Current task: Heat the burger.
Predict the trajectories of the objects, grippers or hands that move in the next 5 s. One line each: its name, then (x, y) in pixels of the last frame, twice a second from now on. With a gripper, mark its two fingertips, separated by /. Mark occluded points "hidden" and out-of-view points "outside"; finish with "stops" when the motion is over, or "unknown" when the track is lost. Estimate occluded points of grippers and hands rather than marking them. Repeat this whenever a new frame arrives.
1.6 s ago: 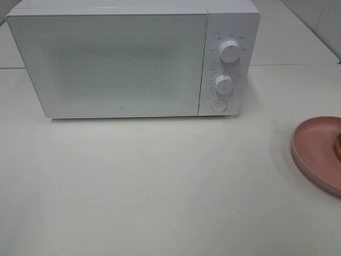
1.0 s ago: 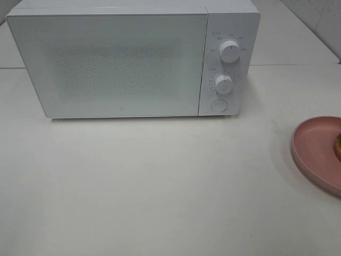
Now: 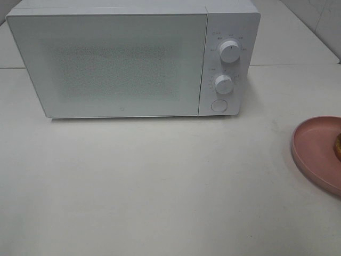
black robot gripper: outside outside (326, 52)/(340, 51) (307, 69)/(339, 67) (288, 86)/(336, 84) (262, 109)/(311, 108) (238, 115)/(287, 115) (249, 114)/(277, 124) (252, 120)/(263, 129) (245, 121)/(249, 125) (236, 115)/(239, 119)

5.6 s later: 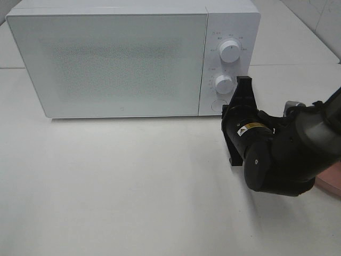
white microwave door: (113, 66) (113, 66) (113, 66) (113, 66) (110, 78) (95, 96) (64, 119) (46, 129) stops
black robot gripper: (225, 107)/(226, 112) (223, 106)/(224, 111) (220, 105)/(221, 109) (218, 104)/(219, 108) (218, 104)/(219, 107) (218, 103)/(219, 107) (219, 103)/(220, 107) (224, 107)/(226, 112) (228, 122)/(231, 126) (227, 147)/(232, 148) (234, 171)/(249, 166)

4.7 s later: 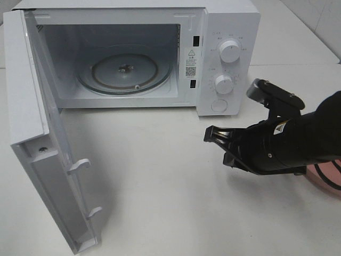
black robot gripper: (225, 158)/(231, 158) (241, 179)/(261, 172) (261, 170)/(295, 160) (282, 161)/(330, 148) (276, 166)/(326, 153) (276, 169)/(322, 157) (277, 173)/(316, 163) (289, 172)/(308, 163) (295, 170)/(305, 161) (302, 173)/(309, 163) (308, 178)/(314, 167)

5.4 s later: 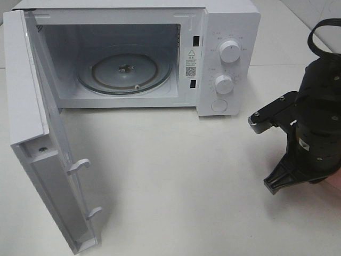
pink plate: (340, 151) (340, 158) (337, 158) (308, 161) (278, 163) (252, 156) (228, 147) (203, 138) (185, 138) (176, 137) (172, 132)
burger: hidden hidden (340, 128) (317, 130) (282, 128) (251, 120) (221, 112) (191, 103) (172, 104) (162, 104) (158, 99)
black robot gripper: (313, 182)/(318, 171) (319, 200)/(321, 188) (320, 204)/(322, 190) (319, 197)/(321, 183) (302, 195)/(304, 182) (280, 186)/(281, 174) (257, 174)/(258, 163) (234, 163)/(235, 153) (225, 159)/(227, 148) (221, 156)/(223, 145) (218, 151)/(220, 140)

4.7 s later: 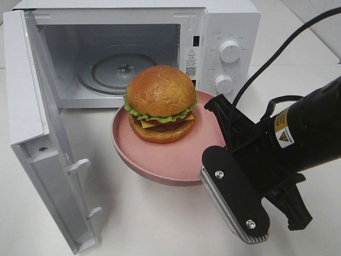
pink plate: (175, 137) (169, 129) (158, 122) (146, 114) (133, 102) (125, 93) (123, 83) (118, 74) (118, 72) (123, 70) (125, 71)
burger: (161, 104) (157, 96) (147, 92) (137, 86) (127, 76) (120, 69) (115, 57) (110, 49) (113, 47) (119, 48) (122, 50)
black robot gripper: (221, 155)/(223, 144) (216, 148)/(218, 137) (194, 141)/(196, 131) (173, 133)/(174, 124) (153, 120)/(153, 112) (142, 110)/(142, 102) (133, 100)/(134, 92) (126, 90)/(126, 83) (125, 88)/(126, 80) (128, 87)/(129, 79) (127, 99)/(131, 67)

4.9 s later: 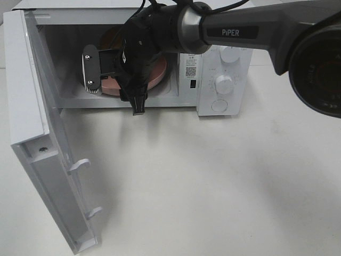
black robot gripper: (125, 97)/(129, 69) (135, 107)/(138, 59) (151, 115)/(155, 57) (181, 131)/(190, 71) (236, 150)/(262, 91) (308, 167)/(324, 116) outside outside outside outside outside

